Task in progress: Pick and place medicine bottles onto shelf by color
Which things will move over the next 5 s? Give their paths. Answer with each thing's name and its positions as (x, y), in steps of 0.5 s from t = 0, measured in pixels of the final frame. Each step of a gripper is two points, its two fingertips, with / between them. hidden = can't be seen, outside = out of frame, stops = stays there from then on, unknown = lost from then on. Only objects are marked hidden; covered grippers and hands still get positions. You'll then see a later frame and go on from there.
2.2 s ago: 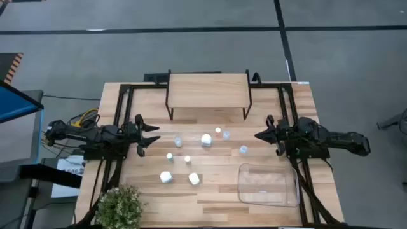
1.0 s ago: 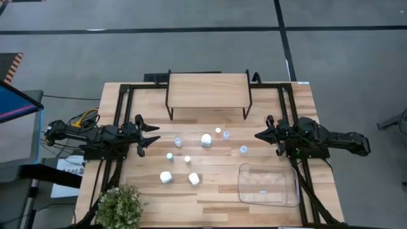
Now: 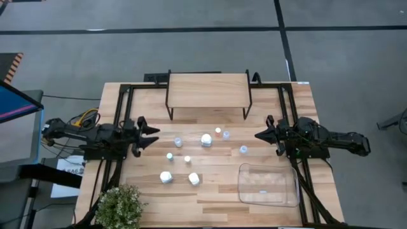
robot's left gripper: (161, 130)/(160, 137) (179, 132)/(179, 140) (172, 161)/(171, 168) (163, 178)/(165, 187) (152, 181)/(159, 189) (155, 174)/(161, 184) (160, 165)/(166, 175) (165, 156)/(170, 167) (165, 155)/(171, 166) stops
robot's right gripper: (255, 136)/(255, 136) (260, 133)/(260, 133) (272, 124)/(272, 123) (274, 122)/(274, 122) (281, 120)/(281, 119) (270, 101)/(270, 101) (264, 116)/(266, 108) (259, 124)/(262, 115) (254, 131)/(256, 122) (254, 137)/(255, 127) (255, 143)/(255, 134)

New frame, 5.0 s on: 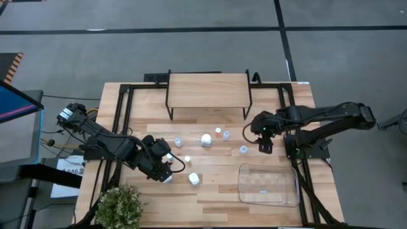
small pale blue bottle: (244, 150) (244, 150) (244, 150) hidden hidden hidden (233, 132) (231, 94) hidden hidden hidden
robot's right gripper: (255, 143)/(255, 134) (250, 154)/(249, 145) (245, 155)/(245, 145) (242, 154)/(242, 145) (242, 155)/(242, 146) (245, 152)/(245, 147) (236, 139)/(236, 133) (231, 92)/(232, 86) (234, 84)/(235, 79) stops

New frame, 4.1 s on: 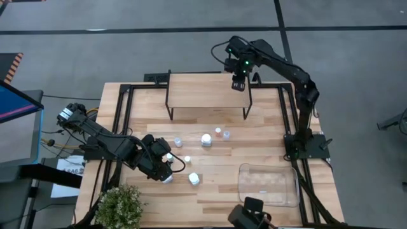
robot's left gripper: (166, 151)/(172, 162) (167, 150)/(173, 160) (167, 150)/(173, 160) (167, 150)/(173, 160) (162, 161)/(168, 172) (160, 169)/(165, 181) (157, 172)/(160, 183) (157, 172)/(160, 183) (160, 172)/(163, 183) (166, 172)/(170, 183) (168, 177)/(170, 183)
robot's right gripper: (233, 83)/(235, 78) (232, 85)/(233, 80) (231, 85)/(233, 77) (232, 78)/(234, 69) (256, 85)/(259, 76) (258, 99)/(260, 90) stops

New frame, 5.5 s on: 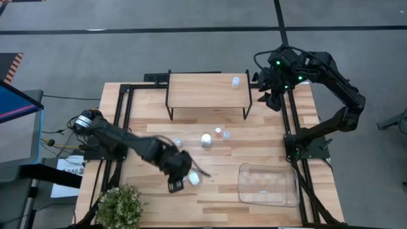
large white bottle with blue label: (181, 177) (187, 132) hidden hidden hidden (180, 82) (180, 82) hidden (180, 82) stops
robot's left gripper: (181, 171)/(182, 177) (186, 126)/(188, 131) (178, 93)/(180, 98) (180, 81)/(182, 86) (180, 81)/(182, 87) (183, 71)/(186, 81) (185, 81)/(188, 92) (189, 99)/(190, 110) (187, 109)/(186, 121) (168, 122)/(168, 133) (165, 123)/(165, 135)
robot's right gripper: (257, 101)/(259, 92) (257, 101)/(259, 92) (257, 101)/(259, 92) (257, 101)/(259, 92) (257, 101)/(259, 92) (257, 101)/(259, 92) (257, 101)/(259, 92) (259, 108)/(263, 100) (260, 120)/(263, 111) (260, 121)/(262, 111) (256, 123)/(259, 113)

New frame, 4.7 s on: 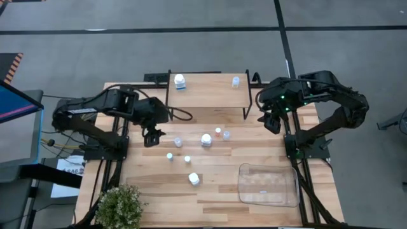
robot's left gripper: (164, 123)/(165, 134) (165, 127)/(166, 138) (163, 133)/(164, 144) (166, 134)/(168, 145) stops
robot's right gripper: (258, 121)/(261, 111) (257, 127)/(259, 117) (255, 130)/(257, 119) (249, 137)/(251, 129) (237, 143)/(240, 131) (236, 143)/(238, 132) (230, 144)/(231, 133) (226, 139)/(229, 128) (224, 140)/(227, 130) (224, 140)/(226, 131) (224, 139)/(225, 134)

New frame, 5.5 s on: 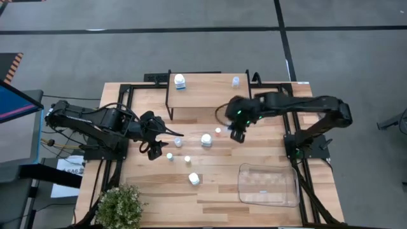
small pale blue bottle: (229, 127) (241, 99) hidden hidden hidden (237, 92) stops
robot's left gripper: (165, 133)/(168, 144) (165, 133)/(168, 144) (166, 133)/(168, 143) (166, 133)/(168, 143) (166, 133)/(168, 143) (164, 138)/(167, 148) (176, 152)/(176, 164) (184, 146)/(184, 158) (166, 136)/(168, 146) stops
robot's right gripper: (229, 127)/(230, 122) (240, 98)/(243, 94) (235, 94)/(238, 91) (234, 93)/(240, 88) (232, 89)/(239, 82) (245, 112)/(250, 103) (246, 126)/(249, 116) (244, 131)/(247, 121) (222, 143)/(225, 134) (218, 147)/(220, 144) (204, 143)/(205, 140)

